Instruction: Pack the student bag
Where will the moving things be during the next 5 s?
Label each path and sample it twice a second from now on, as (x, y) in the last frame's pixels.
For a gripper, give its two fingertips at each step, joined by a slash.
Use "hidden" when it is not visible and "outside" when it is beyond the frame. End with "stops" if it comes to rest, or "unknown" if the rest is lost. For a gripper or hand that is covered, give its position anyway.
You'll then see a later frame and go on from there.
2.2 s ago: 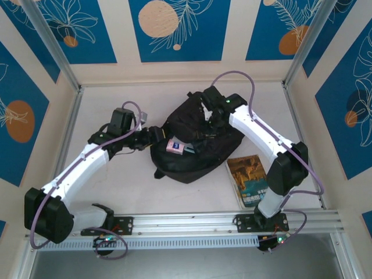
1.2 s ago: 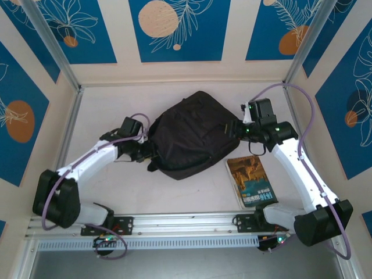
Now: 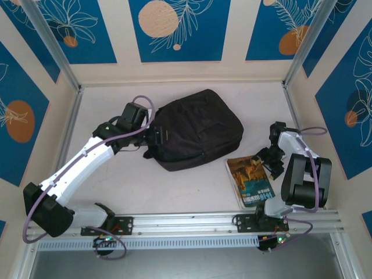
black backpack: (195, 130) (195, 130) (195, 130) (195, 130) (195, 130) (195, 130) (194, 130) (195, 129) (201, 126) (207, 122) (208, 120)
teal and orange book: (251, 182) (251, 182) (243, 181) (242, 181) (240, 181) (236, 181) (229, 182) (228, 182) (234, 182) (229, 179) (228, 179)
robot's left gripper: (153, 137)/(164, 136) (171, 148)/(180, 148) (189, 155)/(198, 156) (216, 155)/(225, 158) (205, 164)/(214, 167) (192, 169)/(202, 172) (183, 176)/(193, 177) (194, 173)/(205, 172) (209, 170)/(220, 168) (217, 163)/(228, 161) (200, 165)/(211, 165)
robot's right gripper: (257, 165)/(270, 176) (238, 163)/(248, 175) (225, 160)/(235, 170) (262, 169)/(272, 182) (253, 176)/(262, 187) (226, 173)/(236, 180) (206, 170)/(215, 175) (237, 153)/(252, 162) (236, 162)/(249, 173) (232, 165)/(244, 175) (235, 163)/(246, 173)

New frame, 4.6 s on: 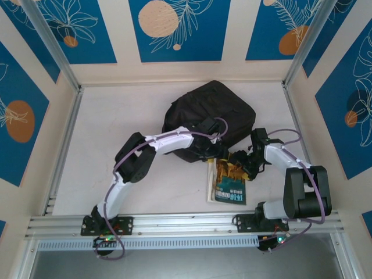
teal and orange book: (227, 178) (228, 179) (220, 178) (212, 177) (206, 176) (204, 178) (201, 180) (198, 177) (202, 171) (205, 167) (205, 159)
robot's left gripper: (216, 162)/(226, 160) (197, 167)/(208, 167) (198, 172)/(209, 172) (199, 173)/(209, 173) (198, 175)/(206, 175) (198, 176)/(205, 176) (202, 175)/(202, 175) (201, 173)/(201, 173) (204, 166)/(204, 166) (200, 166)/(205, 164) (178, 166)/(189, 162)
robot's right gripper: (230, 165)/(241, 175) (235, 166)/(247, 175) (232, 172)/(247, 180) (220, 172)/(231, 180) (219, 169)/(225, 177) (215, 175)/(221, 182) (217, 176)/(224, 182) (216, 173)/(224, 183) (215, 167)/(217, 174) (219, 167)/(219, 168) (219, 156)/(219, 157)

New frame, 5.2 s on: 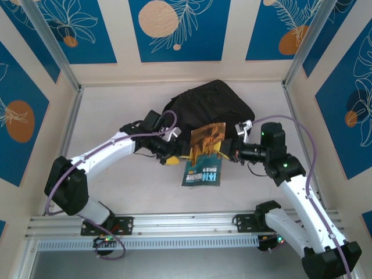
teal and orange book: (205, 155) (203, 102) (199, 102) (194, 103) (185, 106) (189, 116) (191, 122) (194, 130) (170, 127) (140, 121) (109, 131)
robot's left gripper: (179, 162)/(191, 157) (171, 139)/(180, 123) (174, 123)/(176, 101) (169, 108)/(169, 100) (167, 103)/(167, 101) (169, 104)/(170, 103) (175, 111)/(175, 111) (175, 122)/(177, 121) (175, 129)/(176, 129) (132, 117)/(133, 117) (99, 129)/(101, 128)
robot's right gripper: (215, 147)/(215, 148) (216, 102)/(217, 104) (202, 88)/(203, 90) (198, 97)/(199, 99) (205, 103)/(210, 114) (220, 116)/(228, 124) (214, 124)/(214, 126) (218, 129)/(218, 129) (217, 131)/(218, 132) (204, 110)/(211, 111) (168, 120)/(183, 115)

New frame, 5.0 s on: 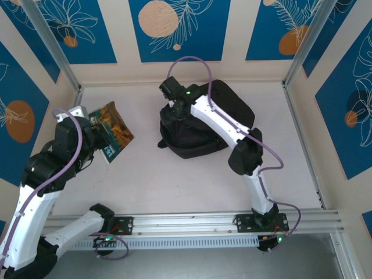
black backpack: (206, 119) (206, 119) (206, 119) (207, 119) (208, 122) (209, 128) (202, 130) (199, 131) stops
teal and orange book: (109, 131) (109, 136) (111, 139) (116, 141) (133, 139) (164, 133) (178, 134) stops
robot's left gripper: (99, 129)/(101, 128) (98, 133)/(100, 132) (101, 135)/(102, 135) (103, 138)/(105, 137) (124, 136)/(125, 136) (149, 128)/(150, 128) (168, 128)/(169, 127) (168, 126)/(169, 126) (165, 125)/(167, 124) (164, 127)/(165, 127) (165, 129)/(166, 128)
robot's right gripper: (168, 119)/(183, 114) (165, 123)/(181, 116) (163, 127)/(180, 119) (174, 122)/(177, 120) (189, 102)/(189, 102) (197, 99)/(197, 99) (183, 96)/(190, 96) (181, 104)/(195, 101) (177, 109)/(189, 105) (195, 126)/(206, 123) (188, 123)/(191, 121)

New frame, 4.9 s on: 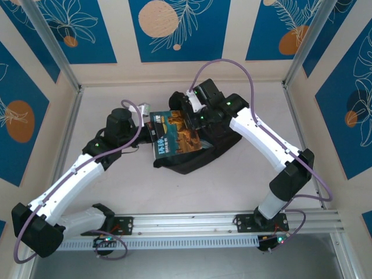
teal and orange book: (176, 134) (176, 135) (177, 135) (177, 136) (175, 137) (171, 138) (180, 131) (178, 127) (177, 122) (184, 120) (196, 117)
robot's left gripper: (165, 128)/(166, 128) (165, 129)/(166, 129) (166, 130)/(167, 129) (166, 130)/(167, 129) (161, 133)/(163, 132) (160, 132)/(161, 132) (167, 130)/(168, 129) (168, 127)/(169, 125) (172, 118)/(173, 117) (180, 117)/(180, 116) (195, 116)/(201, 109)
robot's right gripper: (188, 123)/(191, 121) (188, 118)/(194, 116) (192, 112)/(198, 110) (189, 116)/(198, 113) (198, 112)/(198, 112) (201, 109)/(201, 109) (195, 110)/(195, 110) (195, 110)/(195, 110) (189, 113)/(190, 113) (181, 118)/(181, 118) (184, 114)/(184, 114)

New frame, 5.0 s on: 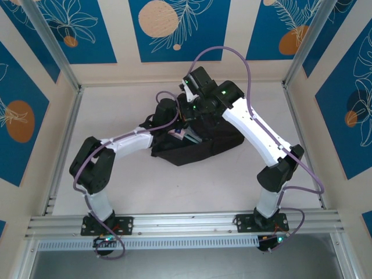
black backpack: (198, 128) (199, 130) (199, 133) (207, 139) (214, 141) (220, 140) (224, 139) stops
robot's left gripper: (195, 116)/(201, 109) (173, 124)/(183, 116) (148, 137)/(161, 130) (162, 135)/(173, 129) (188, 138)/(190, 137) (195, 141)/(195, 141) (198, 139)/(198, 139) stops
robot's right gripper: (184, 114)/(184, 114) (199, 116)/(199, 116) (192, 145)/(192, 145) (221, 167)/(224, 166) (239, 158)/(244, 158) (238, 150)/(256, 150) (224, 155)/(232, 153) (207, 152)/(208, 152) (205, 152)/(211, 154) (202, 153)/(204, 153) (201, 152)/(201, 152)

